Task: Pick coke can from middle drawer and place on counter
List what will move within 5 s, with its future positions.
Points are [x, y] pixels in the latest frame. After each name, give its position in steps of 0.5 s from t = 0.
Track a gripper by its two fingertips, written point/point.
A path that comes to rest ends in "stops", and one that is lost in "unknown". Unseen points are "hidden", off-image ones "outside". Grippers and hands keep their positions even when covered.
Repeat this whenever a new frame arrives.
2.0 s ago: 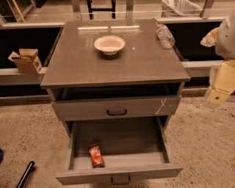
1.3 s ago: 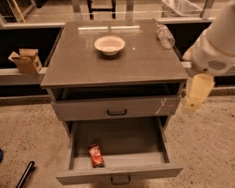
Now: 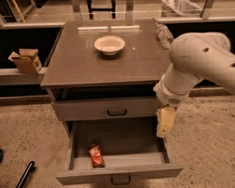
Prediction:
robot gripper with yellow fingers: [153, 90]/[160, 137] [142, 93]/[160, 141] [132, 98]/[161, 142] [123, 105]/[161, 142] [113, 112]/[162, 141] [107, 117]/[157, 140] [101, 122]/[152, 139] [97, 127]/[144, 143] [92, 132]/[136, 145] [86, 137]/[128, 148] [79, 143]/[120, 151]

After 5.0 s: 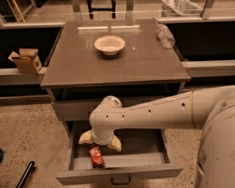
red coke can: [97, 156] [97, 156] [97, 156] [97, 156] [96, 156] [93, 155] [84, 151] [90, 145] [98, 140] [101, 134] [98, 123]
robot gripper with yellow fingers: [79, 143]/[120, 151] [75, 151]/[115, 156] [72, 157]/[111, 160] [75, 160]/[112, 163] [81, 162]/[109, 164] [85, 160]/[101, 164] [79, 153]/[90, 162] [87, 145]/[97, 156] [96, 142]/[105, 152] [100, 137]/[108, 147] [98, 128]/[106, 137]

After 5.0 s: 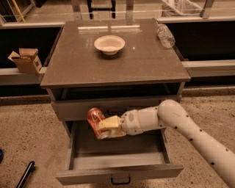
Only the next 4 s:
red coke can: [98, 123] [99, 102] [101, 69] [122, 51] [144, 33] [149, 41] [155, 48] [149, 54] [146, 56]
robot gripper with yellow fingers: [98, 128]/[106, 137] [96, 107]/[108, 116] [95, 73]/[112, 84] [115, 53]/[133, 67] [136, 32]/[153, 50] [140, 40]/[157, 56] [145, 47]/[160, 62] [140, 52]/[155, 67] [137, 55]/[152, 68]

